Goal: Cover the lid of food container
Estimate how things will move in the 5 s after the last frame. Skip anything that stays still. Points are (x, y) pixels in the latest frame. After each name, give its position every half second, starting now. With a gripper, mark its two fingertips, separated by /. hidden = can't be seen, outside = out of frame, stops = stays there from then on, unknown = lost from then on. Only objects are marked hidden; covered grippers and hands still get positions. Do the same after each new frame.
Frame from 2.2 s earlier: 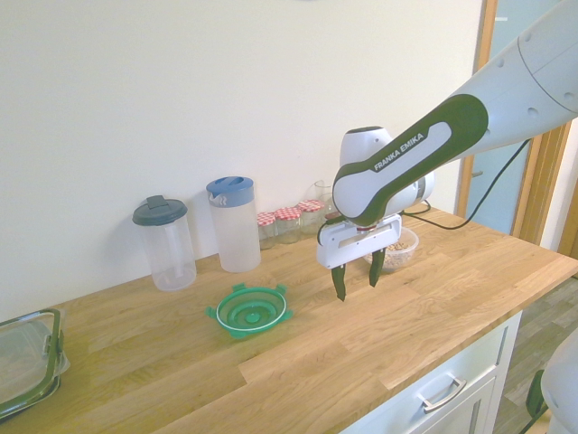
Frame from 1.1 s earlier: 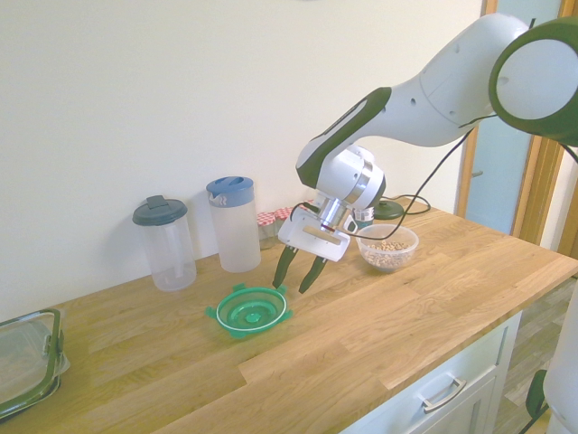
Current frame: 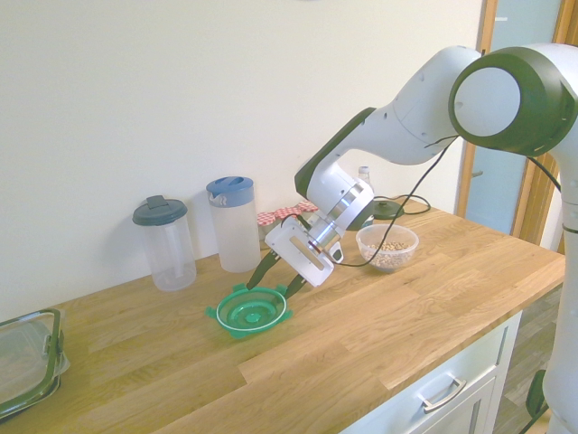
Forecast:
green plastic lid: (250, 311) (247, 313) (244, 314) (241, 315) (239, 314) (243, 316) (269, 285) (306, 238) (343, 191) (386, 174) (400, 178)
robot gripper: (248, 288)/(284, 299) (249, 293)/(280, 301) (250, 298)/(277, 302) (256, 301)/(272, 303) (260, 303)/(268, 304) (265, 304)/(270, 307) (286, 271)/(291, 272) (316, 220)/(321, 219) (346, 169)/(350, 166) (382, 153)/(387, 150) (388, 162)/(391, 158)

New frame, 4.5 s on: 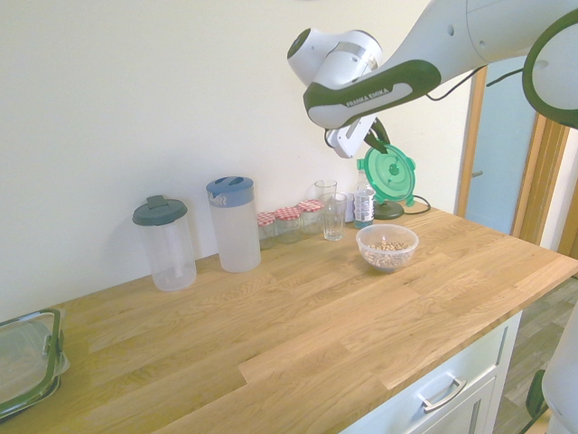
green plastic lid: (389, 174) (401, 178) (410, 184) (405, 195) (402, 199) (399, 203) (397, 208) (397, 212) (393, 217) (389, 222) (385, 234)
robot gripper: (385, 153)/(389, 149) (388, 162)/(391, 159) (390, 173)/(392, 170) (383, 187)/(385, 183) (380, 192)/(381, 189) (376, 197)/(378, 194) (375, 203)/(377, 200) (374, 208)/(376, 205) (371, 214)/(372, 210) (367, 221)/(368, 214) (363, 236)/(366, 208)

